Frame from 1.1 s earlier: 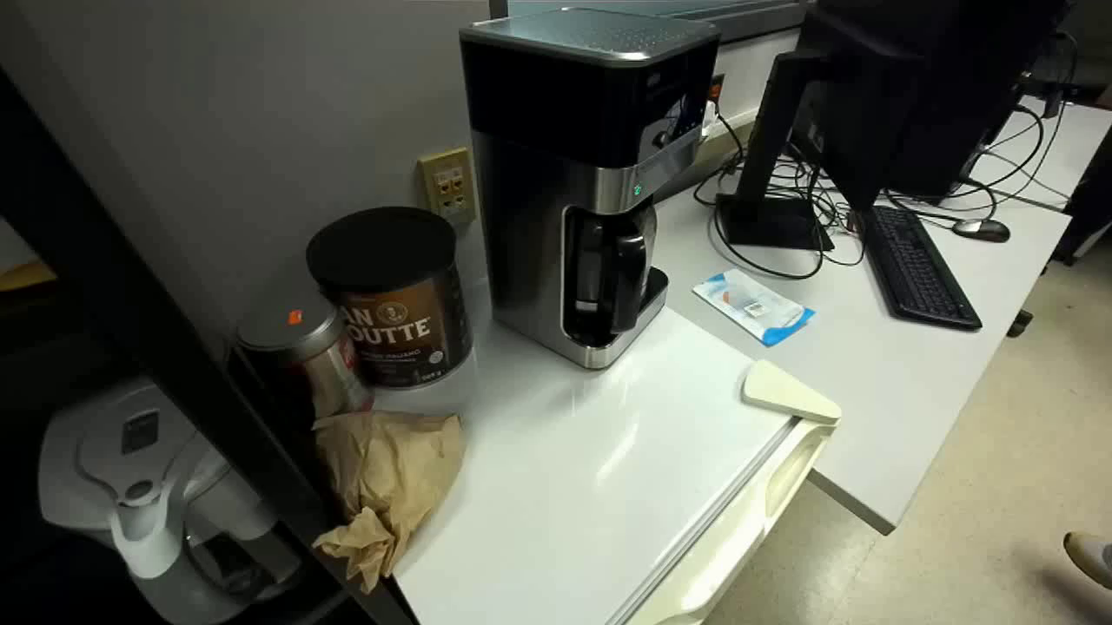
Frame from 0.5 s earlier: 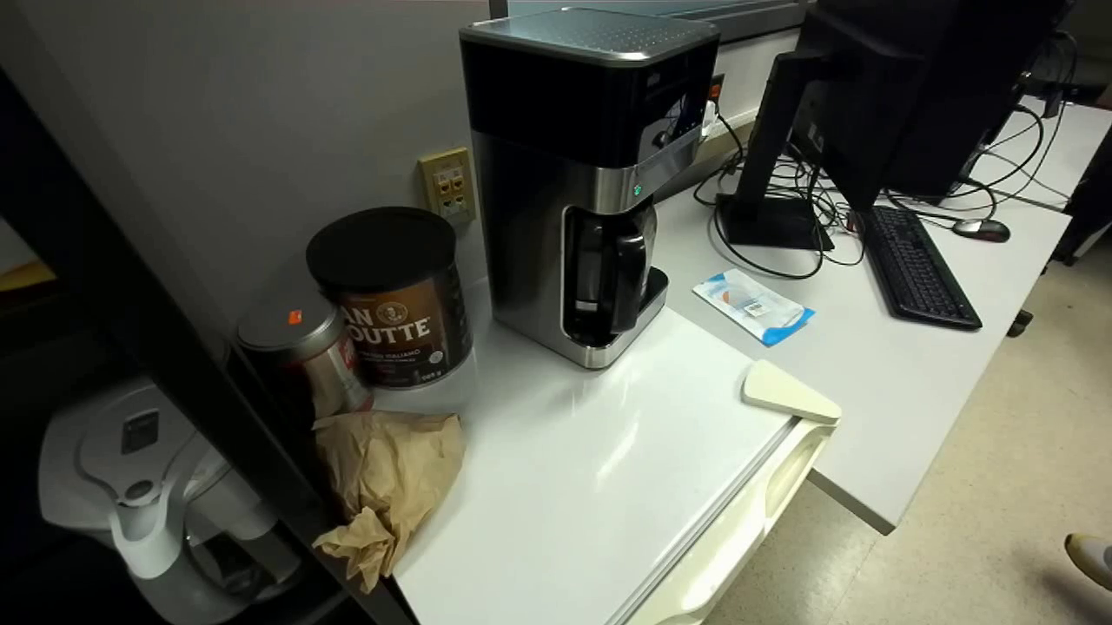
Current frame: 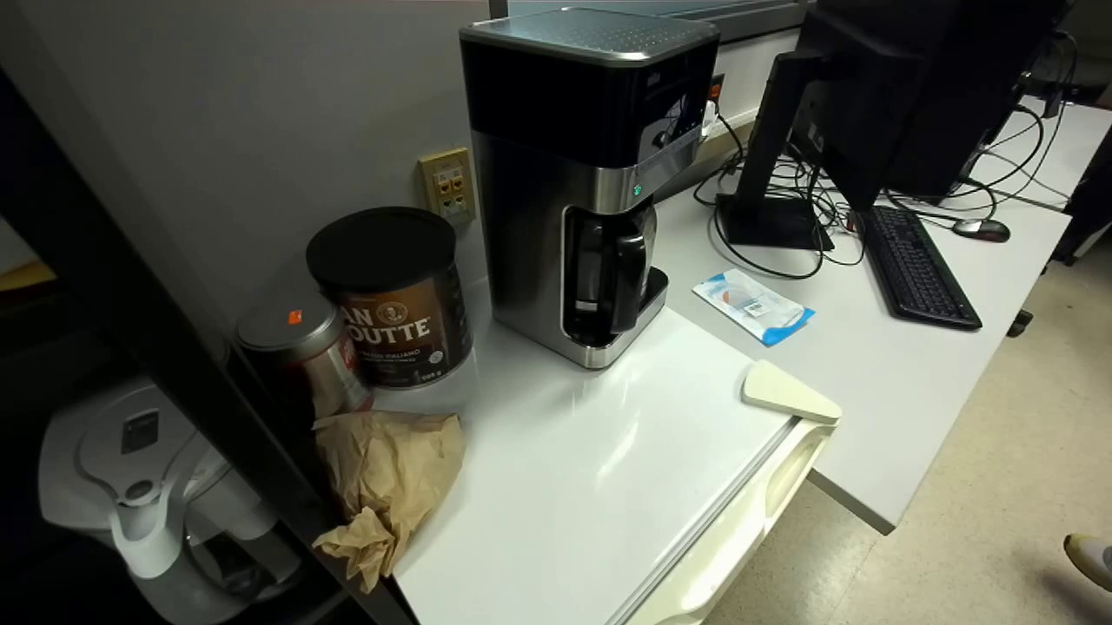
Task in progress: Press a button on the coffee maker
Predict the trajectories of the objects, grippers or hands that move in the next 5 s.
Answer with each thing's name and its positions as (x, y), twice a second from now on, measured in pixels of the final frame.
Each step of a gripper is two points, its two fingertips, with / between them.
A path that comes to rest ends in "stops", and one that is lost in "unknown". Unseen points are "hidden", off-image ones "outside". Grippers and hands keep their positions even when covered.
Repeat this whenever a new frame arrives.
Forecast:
gripper: outside outside outside (964, 113)/(962, 136) (857, 115)/(857, 116) (791, 127)/(790, 127) (745, 132)/(745, 132) (718, 135)/(718, 136) (702, 145)/(701, 146) stops

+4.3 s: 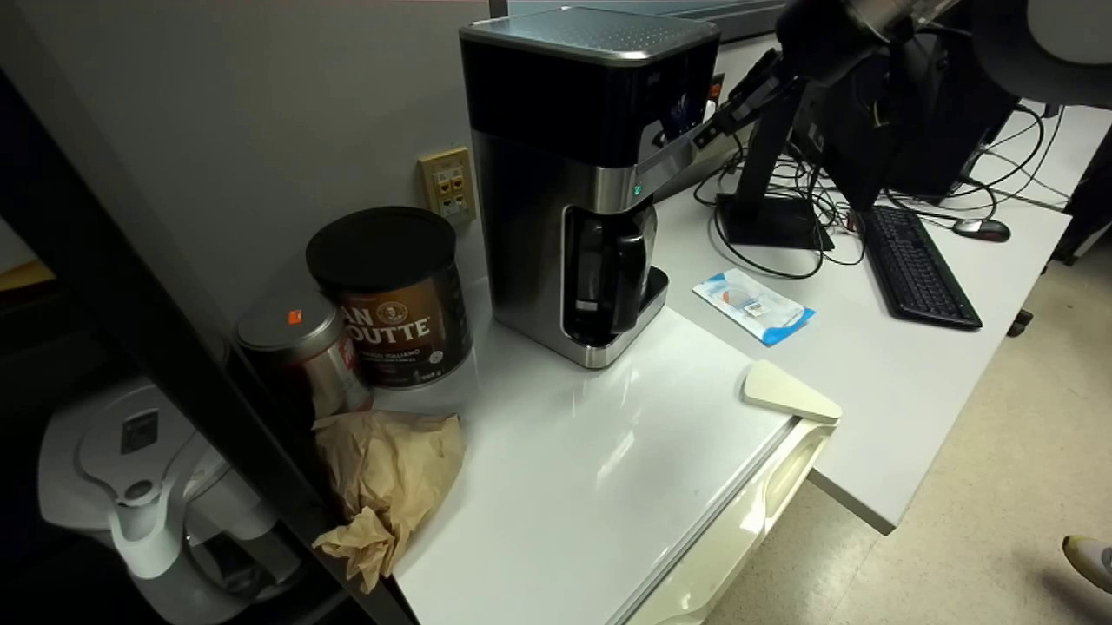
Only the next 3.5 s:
gripper: (696, 143)/(695, 143) (696, 143)/(695, 144) (696, 144)/(696, 144) (698, 144)/(697, 144) (695, 147)/(695, 147) (725, 173)/(725, 173) (799, 201)/(799, 202) (845, 195)/(845, 196)

